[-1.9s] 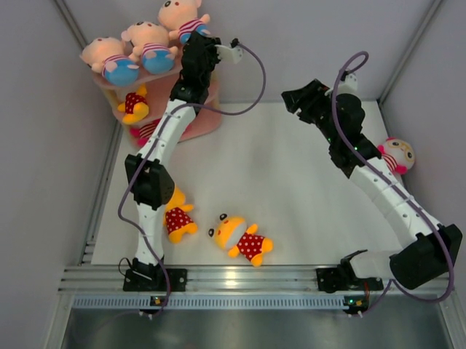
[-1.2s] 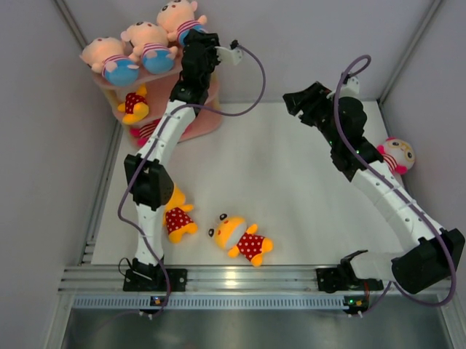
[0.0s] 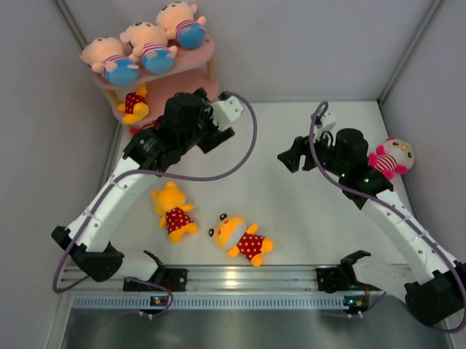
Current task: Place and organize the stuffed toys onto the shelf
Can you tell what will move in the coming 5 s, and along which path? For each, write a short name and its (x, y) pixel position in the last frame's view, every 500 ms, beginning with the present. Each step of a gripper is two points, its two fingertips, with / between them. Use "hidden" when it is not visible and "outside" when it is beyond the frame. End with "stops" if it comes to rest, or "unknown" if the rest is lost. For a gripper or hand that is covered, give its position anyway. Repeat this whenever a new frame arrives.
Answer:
yellow frog plush in dotted dress: (240, 238) (240, 238) (240, 238) (229, 228) (212, 156) (201, 152) (198, 149) (195, 154) (192, 164) (189, 129) (186, 113)
robot's left gripper: (198, 109)/(215, 133) (158, 181)/(175, 194) (144, 197)/(164, 206) (140, 197)/(160, 207) (149, 176)/(169, 191) (182, 155)/(194, 184) (204, 159)/(209, 178) (210, 164)/(211, 168) (204, 151)/(204, 151) (204, 129)/(204, 129) (204, 120)/(204, 120)
robot's right gripper: (278, 155)/(295, 148) (259, 237)/(257, 211) (269, 257)/(256, 239) (248, 240)/(247, 239) (224, 169)/(224, 168) (209, 167)/(209, 166) (209, 166)/(210, 165) (208, 171)/(209, 170) (224, 181)/(230, 167) (237, 176)/(245, 162) (257, 168)/(267, 154)

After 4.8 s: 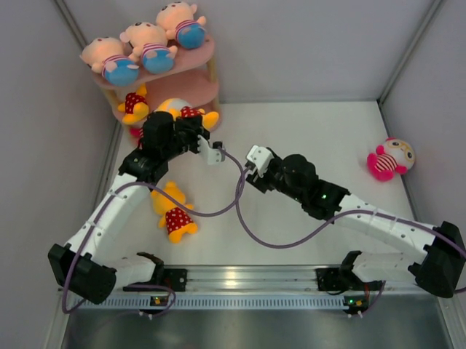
yellow frog plush in dotted dress: (186, 115) (186, 110) (184, 102) (177, 95) (172, 92) (170, 89) (170, 89) (170, 91) (170, 92) (166, 90) (164, 89)
robot's left gripper: (202, 118)/(202, 118) (200, 116)/(200, 116) (202, 104)/(202, 104) (191, 100)/(191, 100) (185, 97)/(185, 97) (180, 89)/(186, 111) (188, 100)/(193, 117) (215, 90)/(224, 103) (210, 92)/(215, 99) (193, 94)/(197, 98) (185, 89)/(196, 98)
robot's right gripper: (249, 173)/(258, 159) (258, 166)/(269, 153) (257, 167)/(268, 153) (252, 170)/(262, 157) (251, 170)/(261, 156) (251, 170)/(261, 156) (250, 170)/(260, 157) (262, 175)/(273, 162) (272, 178)/(284, 166) stops

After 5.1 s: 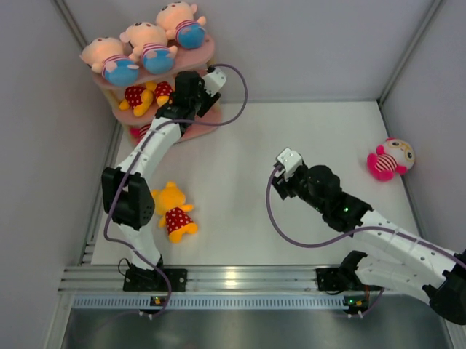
yellow frog plush in dotted dress: (174, 212) (174, 212) (174, 212) (180, 208) (194, 154) (197, 144) (200, 137) (216, 135) (231, 156) (221, 165) (217, 165)
robot's left gripper: (191, 91)/(204, 103) (174, 161)/(188, 179) (150, 191)/(168, 202) (172, 199)/(172, 199) (181, 147)/(181, 147) (184, 139)/(184, 139) (185, 130)/(185, 130) (179, 139)/(193, 147) (202, 149)/(211, 170) (229, 166)/(230, 195) (236, 173)/(237, 181)
robot's right gripper: (272, 178)/(284, 165) (269, 180)/(282, 167) (265, 182)/(277, 169) (259, 186)/(271, 173) (245, 183)/(256, 166) (207, 174)/(214, 152) (202, 179)/(207, 158) (215, 164)/(215, 164) (253, 175)/(253, 174) (245, 182)/(245, 181) (241, 177)/(241, 176)

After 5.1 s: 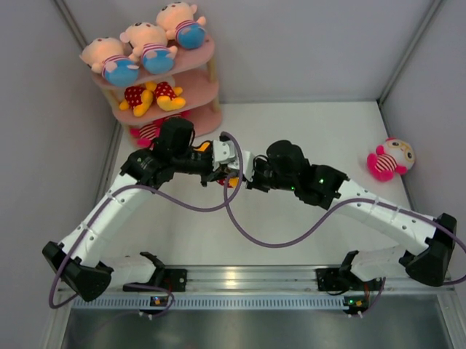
yellow frog plush in dotted dress: (216, 164) (220, 143) (220, 122) (206, 101) (206, 91) (204, 86) (202, 85) stops
robot's left gripper: (237, 174)/(237, 175) (234, 160)/(234, 161) (231, 146)/(231, 147) (220, 125)/(220, 125) (219, 107)/(218, 108) (217, 101)/(217, 101) (215, 100)/(215, 101) stops
robot's right gripper: (241, 176)/(242, 175) (255, 185)/(261, 168) (275, 181)/(286, 164) (267, 184)/(276, 167) (262, 180)/(270, 164) (251, 162)/(261, 147) (237, 93)/(246, 89) (219, 99)/(227, 96) (218, 100)/(227, 98) (219, 105)/(224, 104) (219, 98)/(220, 98)

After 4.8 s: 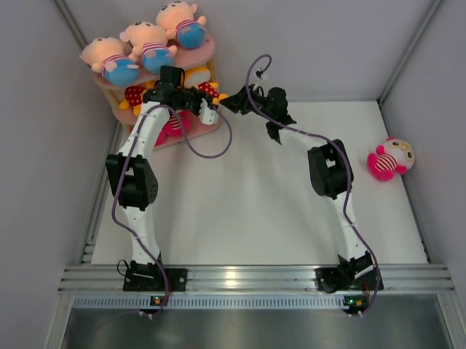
yellow frog plush in dotted dress: (201, 84) (199, 82) (194, 77) stops
pink striped panda plush: (391, 159) (391, 159) (391, 159) (391, 159) (391, 159) (391, 159) (391, 159) (389, 158) (370, 153) (313, 155) (256, 156)
robot's left gripper: (214, 100)/(214, 101) (214, 93)/(210, 110) (212, 91)/(207, 115) (211, 92)/(206, 117) (207, 96)/(204, 121) (200, 101)/(204, 128) (192, 143)/(204, 166) (191, 150)/(204, 171) (193, 151)/(205, 172) (205, 152)/(213, 175) (240, 169)/(236, 195)
robot's right gripper: (219, 103)/(223, 102) (217, 98)/(218, 98) (211, 87)/(211, 87) (205, 91)/(206, 91) (207, 100)/(224, 100) (279, 102)/(303, 108) (379, 160)/(396, 181) (391, 149)/(406, 168) (375, 150)/(386, 161) (310, 147)/(311, 147) (254, 157)/(255, 157)

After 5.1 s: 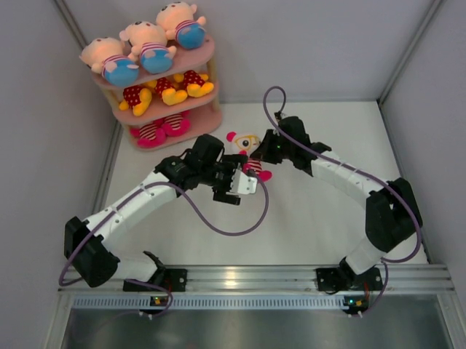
pink striped panda plush: (248, 156) (243, 155) (239, 149) (237, 138) (219, 143) (218, 147) (210, 133) (206, 121) (203, 115) (201, 111) (200, 110)
robot's left gripper: (243, 169)/(238, 195) (247, 162)/(247, 187) (247, 166)/(242, 183) (243, 160)/(242, 162) (236, 155)/(236, 157) (229, 163)/(229, 164) (219, 148)/(218, 149) (216, 130)/(216, 132) (214, 126)/(214, 127) (209, 121)/(209, 122) (210, 118)/(208, 130)
robot's right gripper: (252, 157)/(253, 157) (246, 156)/(246, 156) (243, 151)/(243, 152) (239, 143)/(239, 144) (234, 141)/(243, 146) (258, 149)/(268, 153) (265, 149)/(275, 154) (260, 147)/(270, 151) stops

